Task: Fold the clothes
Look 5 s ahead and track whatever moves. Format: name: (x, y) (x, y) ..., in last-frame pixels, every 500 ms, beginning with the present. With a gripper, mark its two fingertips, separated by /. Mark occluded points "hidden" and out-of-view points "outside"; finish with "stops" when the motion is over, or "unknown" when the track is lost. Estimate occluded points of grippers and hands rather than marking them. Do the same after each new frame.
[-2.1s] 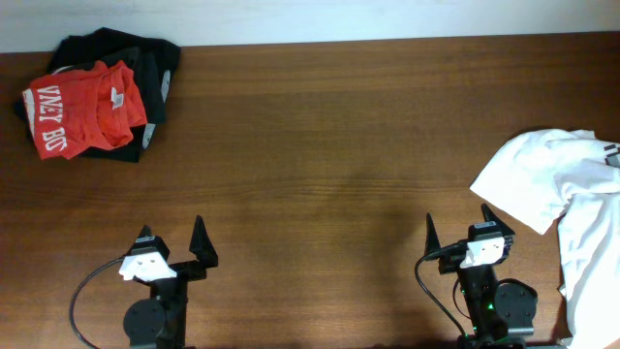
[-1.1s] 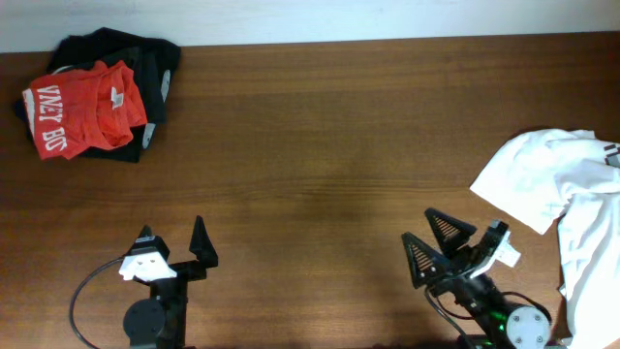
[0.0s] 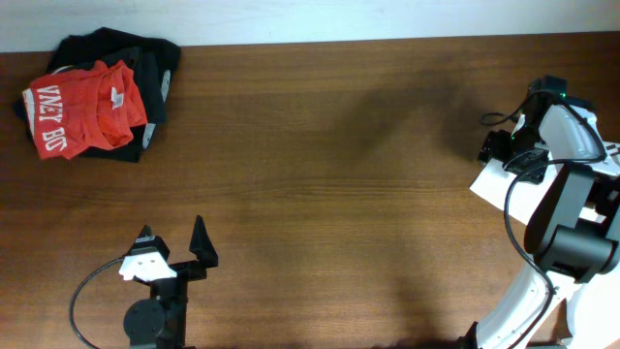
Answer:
white printed T-shirt: (573, 210) (544, 202) (424, 181) (351, 170) (351, 170) (351, 170) (351, 170) (351, 170) (344, 174) (318, 185) (312, 187)
robot's left gripper: (148, 227)/(198, 219) (148, 227)/(198, 219) (148, 227)/(198, 219) (148, 227)/(198, 219) (149, 226)/(198, 219) (168, 222)/(215, 222) (185, 200)/(233, 201) (217, 205)/(246, 205) (223, 214)/(223, 214) (172, 235)/(208, 224) (220, 235)/(229, 232)
robot's right gripper: (482, 164)/(518, 179) (491, 178)/(492, 178) (234, 171)/(250, 166) (349, 166)/(399, 168) (489, 184)/(539, 212) (525, 209)/(565, 249) stops

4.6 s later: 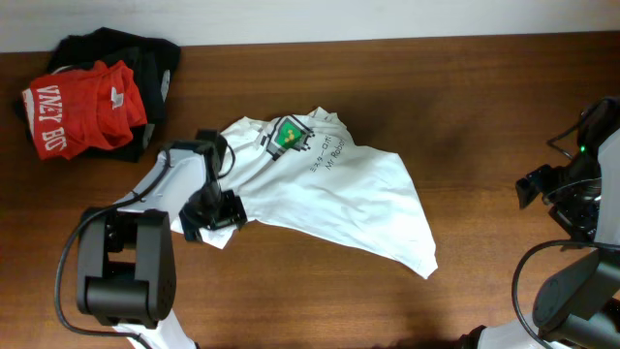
white printed T-shirt: (314, 186) (311, 187) (305, 189) (305, 189) (305, 189) (309, 203) (292, 201) (303, 107) (334, 162) (334, 138) (322, 145)
robot's left gripper: (199, 236)/(233, 225) (223, 238)/(223, 238) (214, 235)/(214, 235) (215, 232)/(215, 232) (214, 232)/(215, 231) (200, 236)/(200, 236) (92, 202)/(92, 202) outside (190, 115)/(190, 115) outside (207, 149)/(207, 149)
robot's right gripper: (524, 209)/(563, 250) (524, 209)/(563, 250) (499, 210)/(538, 251) (397, 260)/(443, 278) (392, 263)/(429, 275) (424, 243)/(425, 243) (519, 177)/(520, 177) (569, 48)/(570, 48) (476, 135)/(476, 135) (538, 49)/(539, 49) (485, 182)/(485, 182)

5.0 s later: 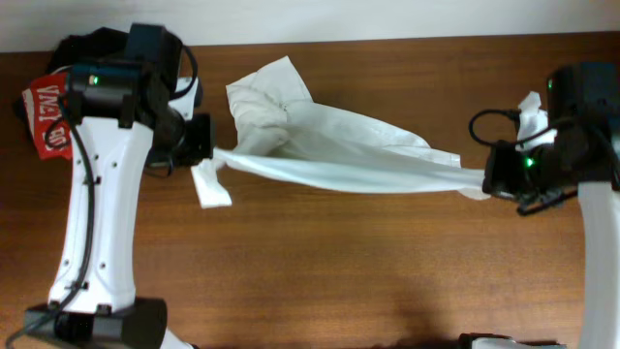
white printed T-shirt: (322, 145) (306, 239) (328, 217) (329, 207) (329, 207) (327, 205) (313, 200) (312, 200) (329, 194) stops
robot's left gripper: (207, 149)/(207, 149) (176, 205)/(176, 205) (178, 59)/(193, 57) (219, 122)/(230, 122) (222, 155)/(222, 155) (222, 147)/(222, 147) (176, 156)/(176, 156) (179, 155)/(179, 155) (185, 112)/(202, 110) (209, 181)/(254, 181) (230, 216)/(230, 216)
robot's right gripper: (485, 182)/(485, 182) (537, 214)/(538, 214) (502, 80)/(508, 82) (467, 137)/(481, 141) (455, 159)/(457, 160) (449, 164)/(450, 164) (480, 144)/(480, 144) (419, 147)/(419, 147) (475, 93)/(505, 104) (465, 180)/(504, 192) (443, 221)/(443, 221)

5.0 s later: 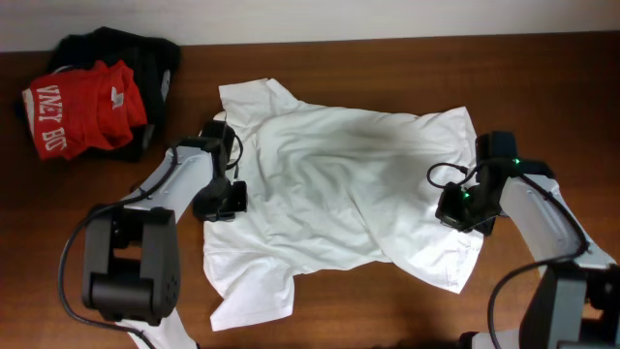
white printed T-shirt: (329, 194) (317, 196) (306, 198) (306, 198) (309, 198) (318, 199) (323, 200) (323, 200) (327, 197) stops
robot's left gripper: (230, 216)/(230, 216) (193, 228)/(193, 228) (193, 220)/(193, 219) (199, 215)/(201, 214) (199, 215)/(201, 214) (198, 222)/(202, 221) (215, 240)/(219, 239) (210, 246)/(214, 245) (201, 253)/(201, 253) (166, 250)/(182, 242) (204, 277)/(240, 263)
robot's right gripper: (443, 221)/(443, 221) (442, 228)/(442, 228) (430, 188)/(470, 201) (437, 200)/(447, 203) (473, 173)/(473, 174) (495, 169)/(534, 187) (443, 237)/(474, 253) (448, 237)/(467, 247) (472, 229)/(472, 230) (477, 207)/(522, 231) (466, 199)/(514, 225)

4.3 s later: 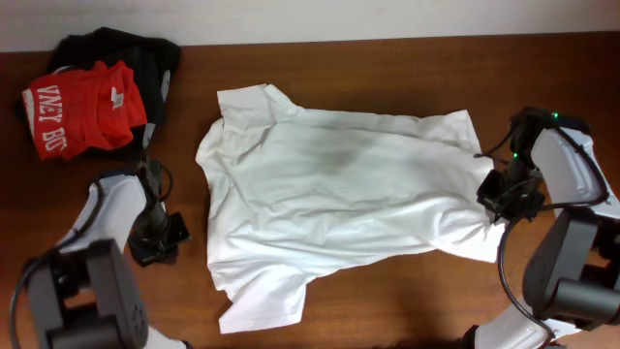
white printed T-shirt: (334, 194) (332, 195) (330, 196) (328, 198) (323, 197) (317, 197) (312, 196) (312, 185) (312, 174) (314, 168) (315, 161)
robot's left gripper: (172, 260)/(172, 260) (185, 265)/(225, 249) (215, 283)/(242, 270) (211, 256)/(211, 256) (178, 240)/(178, 240) (178, 240)/(178, 240) (179, 244)/(179, 244) (172, 223)/(172, 223) (176, 201)/(176, 201) (176, 159)/(176, 159) (182, 154)/(186, 152)
robot's right gripper: (493, 222)/(495, 223) (474, 201)/(520, 229) (445, 200)/(494, 222) (449, 205)/(499, 228) (421, 257)/(458, 279) (417, 275)/(449, 301) (439, 266)/(440, 267) (480, 240)/(480, 240) (479, 213)/(480, 213) (473, 191)/(474, 192) (468, 171)/(473, 176)

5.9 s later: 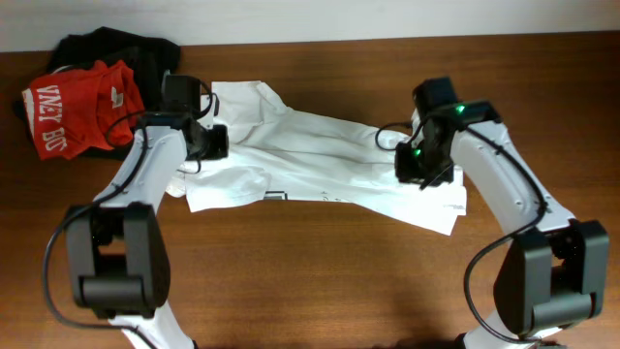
white printed T-shirt: (310, 162) (310, 162) (319, 185) (325, 200) (325, 200) (325, 200) (325, 200) (325, 199) (325, 199) (325, 204) (325, 213)
robot's left gripper: (211, 145)/(219, 145) (218, 174)/(218, 174) (223, 244)/(223, 244) (193, 130)/(234, 125) (201, 141)/(226, 139) (213, 135)/(213, 135) (204, 119)/(239, 118) (209, 124)/(230, 124) (218, 131)/(218, 131) (195, 154)/(195, 154) (180, 214)/(180, 214)
robot's right gripper: (401, 179)/(412, 180) (395, 191)/(400, 192) (443, 229)/(443, 229) (437, 183)/(485, 196) (410, 179)/(456, 186) (449, 141)/(492, 155) (446, 148)/(480, 157) (459, 157)/(459, 157) (460, 159)/(461, 160) (477, 162)/(478, 162) (500, 184)/(501, 184)

